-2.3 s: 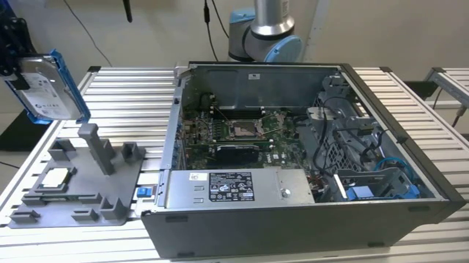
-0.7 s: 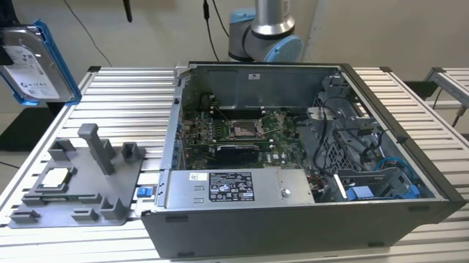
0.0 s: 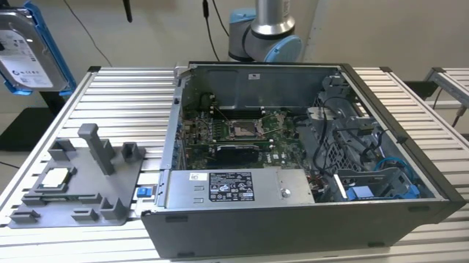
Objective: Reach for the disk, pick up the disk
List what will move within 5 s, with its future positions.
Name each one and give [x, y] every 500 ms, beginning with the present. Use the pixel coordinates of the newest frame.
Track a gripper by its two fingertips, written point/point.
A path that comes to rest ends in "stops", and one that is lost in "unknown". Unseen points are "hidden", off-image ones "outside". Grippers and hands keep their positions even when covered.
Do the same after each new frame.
hard disk in blue caddy: [21, 50] [15, 40] [10, 31] [5, 22] [3, 17] [1, 13] [1, 13] [3, 13] [9, 13] [16, 13] [23, 13]
gripper: [1, 45]/[1, 45] outside outside outside outside outside outside outside outside outside [1, 3]/[1, 3]

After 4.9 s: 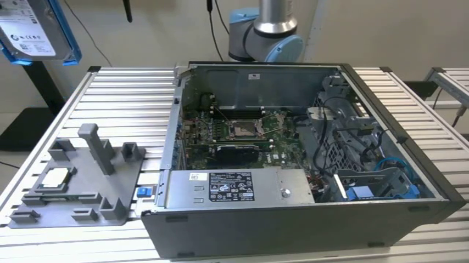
hard disk in blue caddy: [22, 13] [28, 13] [34, 13] [40, 13] [47, 13] [54, 13] [62, 13] [69, 13] [77, 13] [86, 13] [94, 13]
gripper: outside [7, 4]/[7, 4] [13, 4]/[13, 4] [20, 4]/[20, 4] [27, 4]/[27, 4] [35, 4]/[35, 4] [43, 4]/[43, 4] [52, 4]/[52, 4] [61, 4]/[61, 4] [70, 4]/[70, 4] [79, 4]/[79, 4]

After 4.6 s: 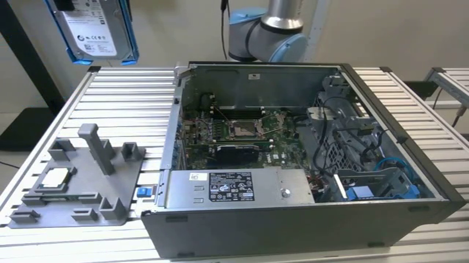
hard disk in blue caddy: [87, 13] [95, 13] [103, 13] [111, 13] [119, 13] [130, 13] [141, 13] [152, 13] [161, 13] [173, 13] [186, 13]
gripper: [72, 4]/[72, 4] [80, 4]/[80, 4] [89, 5]/[89, 5] [98, 5]/[98, 5] [108, 5]/[108, 5] [119, 5]/[119, 5] [130, 5]/[130, 5] [141, 5]/[141, 5] [153, 6]/[153, 6] [165, 6]/[165, 6] [176, 6]/[176, 6]

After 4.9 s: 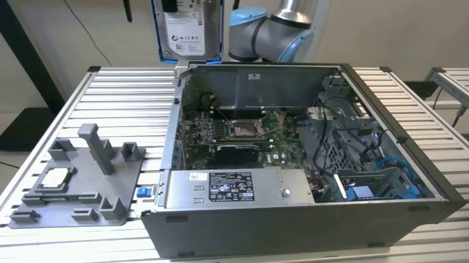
hard disk in blue caddy: [185, 13] [193, 13] [203, 13] [213, 13] [223, 13] [234, 13] [244, 13] [255, 13] [265, 13] [274, 13] [288, 13]
gripper: [173, 6]/[173, 6] [184, 6]/[184, 6] [194, 6]/[194, 6] [203, 6]/[203, 6] [214, 7]/[214, 7] [224, 7]/[224, 7] [235, 7]/[235, 7] [246, 7]/[246, 7] [256, 7]/[256, 7] [266, 8]/[266, 8] [276, 8]/[276, 8]

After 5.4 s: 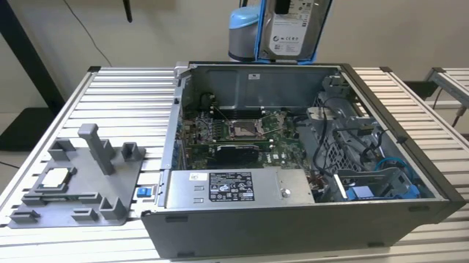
hard disk in blue caddy: [295, 13] [303, 13] [316, 13] [328, 13] [341, 13] [349, 13] [352, 13] [353, 14] [354, 15] [356, 17] [358, 19]
gripper: [283, 8]/[283, 8] [294, 8]/[294, 8] [305, 9]/[305, 9] [317, 9]/[317, 9] [330, 9]/[330, 9] [341, 9]/[341, 9] [342, 9]/[342, 9] [343, 10]/[343, 10] [344, 11]/[344, 11] [346, 13]/[346, 13] [348, 14]/[348, 14]

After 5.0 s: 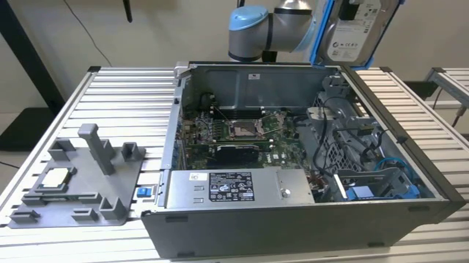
hard disk in blue caddy: [358, 19] [363, 23] [368, 27] [373, 31] [378, 34] [382, 38] [386, 42] [391, 47] [398, 54] [404, 61] [410, 68]
gripper: [348, 14]/[348, 14] [354, 16]/[354, 16] [359, 19]/[359, 19] [363, 24]/[363, 24] [368, 28]/[368, 28] [372, 32]/[372, 32] [377, 36]/[377, 36] [382, 42]/[382, 42] [388, 48]/[388, 48] [394, 54]/[394, 54] [401, 61]/[401, 61]

